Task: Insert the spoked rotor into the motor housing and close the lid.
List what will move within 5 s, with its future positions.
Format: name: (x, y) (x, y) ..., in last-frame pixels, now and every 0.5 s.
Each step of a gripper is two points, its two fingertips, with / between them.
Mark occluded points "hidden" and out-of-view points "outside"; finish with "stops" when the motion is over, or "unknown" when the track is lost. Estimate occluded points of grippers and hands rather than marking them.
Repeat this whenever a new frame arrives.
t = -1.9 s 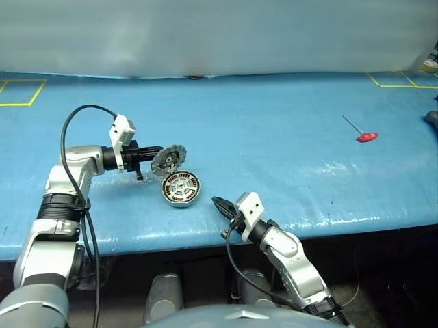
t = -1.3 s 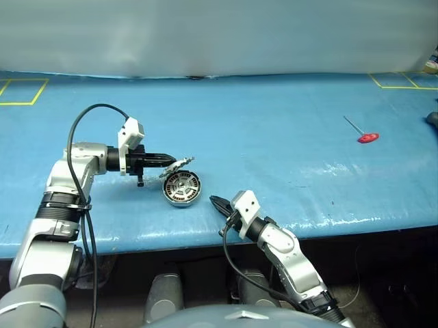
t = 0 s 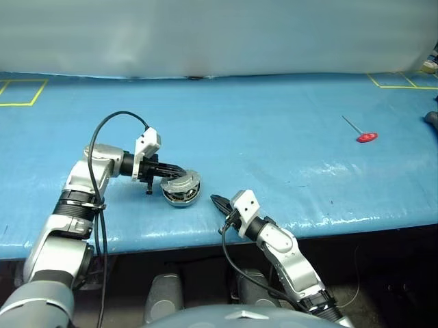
round metal lid: (181, 181) (181, 186) (181, 184) (181, 184) (179, 186) (178, 187) (177, 187) (174, 189) (172, 188) stops
round motor housing: (181, 189) (181, 189) (181, 189) (181, 189) (181, 189) (179, 190) (178, 190) (176, 191) (174, 190) stops
left gripper: (186, 172)/(185, 174) (188, 184)/(188, 187) (176, 182)/(177, 184) (166, 195)/(168, 197) (157, 205)/(159, 206) (163, 209)/(166, 210) (164, 210)/(166, 212) stops
right gripper: (211, 197)/(212, 195) (210, 197)/(212, 195) (217, 180)/(219, 178) (194, 169)/(203, 161) (168, 189)/(185, 165) (166, 194)/(181, 170) (166, 192)/(180, 171) (162, 195)/(176, 174) (161, 195)/(173, 173) (160, 194)/(171, 172) (160, 195)/(170, 173)

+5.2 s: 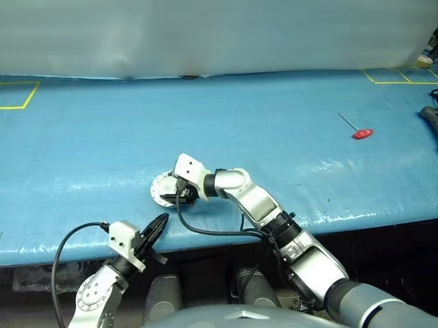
left gripper: (167, 213)/(169, 215) (168, 213)/(170, 215) (168, 214)/(170, 215) (169, 214)/(171, 216) (169, 215)/(171, 217) (169, 216)/(171, 218) (169, 216)/(171, 217) (169, 215)/(172, 217) (170, 214)/(172, 216) (170, 214)/(172, 216) (160, 197)/(162, 199)

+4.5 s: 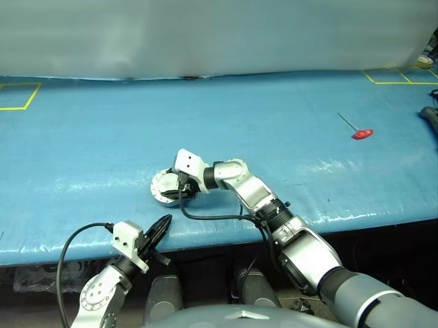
left gripper: (170, 214)/(172, 216) (160, 197)/(162, 199) (151, 181)/(152, 182) (152, 178)/(153, 179) (157, 179)/(157, 182) stops
right gripper: (160, 193)/(166, 172) (160, 194)/(165, 172) (159, 195)/(165, 172) (159, 195)/(165, 172) (159, 195)/(165, 172) (164, 196)/(170, 172) (173, 197)/(179, 174) (180, 195)/(184, 183) (188, 193)/(189, 193) (187, 187)/(191, 194) (183, 180)/(194, 193)

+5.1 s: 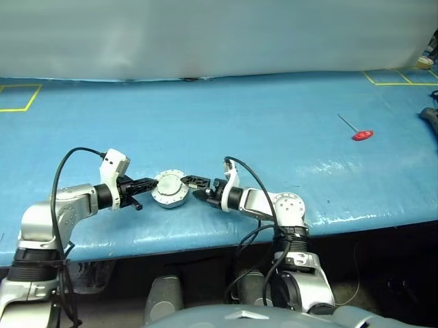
round metal lid: (170, 187) (168, 186) (166, 185) (165, 185) (170, 178) (182, 160) (178, 151) (167, 155) (159, 171) (159, 178) (152, 164)
round motor housing: (170, 191) (168, 190) (167, 189) (166, 189) (171, 182) (183, 164) (178, 155) (168, 159) (160, 174) (159, 180) (152, 167)
left gripper: (157, 180)/(157, 182) (155, 180)/(155, 182) (154, 180)/(154, 182) (152, 181)/(152, 184) (150, 177)/(150, 180) (154, 171)/(155, 178) (157, 168)/(161, 181) (155, 164)/(163, 180) (155, 164)/(162, 181) (157, 166)/(162, 182) (151, 152)/(156, 169)
right gripper: (181, 179)/(192, 193) (176, 185)/(184, 194) (174, 189)/(179, 195) (173, 188)/(178, 194) (177, 181)/(182, 189) (188, 164)/(193, 173) (185, 157)/(190, 167) (176, 161)/(181, 171) (169, 176)/(175, 184) (169, 183)/(175, 192) (175, 179)/(178, 184)

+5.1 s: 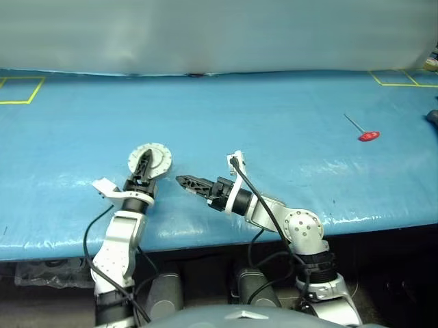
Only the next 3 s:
round metal lid: (150, 161) (131, 141) (139, 132) (140, 134) (133, 137) (129, 140) (133, 140)
round motor housing: (151, 164) (133, 145) (140, 136) (141, 137) (134, 141) (130, 144) (134, 143)
left gripper: (150, 149)/(155, 165) (132, 131)/(136, 147) (140, 123)/(143, 139) (141, 124)/(143, 140) (132, 124)/(135, 142) (119, 144)/(121, 152) (127, 183)/(149, 186)
right gripper: (176, 178)/(179, 182) (183, 191)/(203, 179) (187, 194)/(209, 180) (187, 196)/(208, 181) (185, 198)/(206, 183) (183, 199)/(204, 184) (198, 189)/(220, 176)

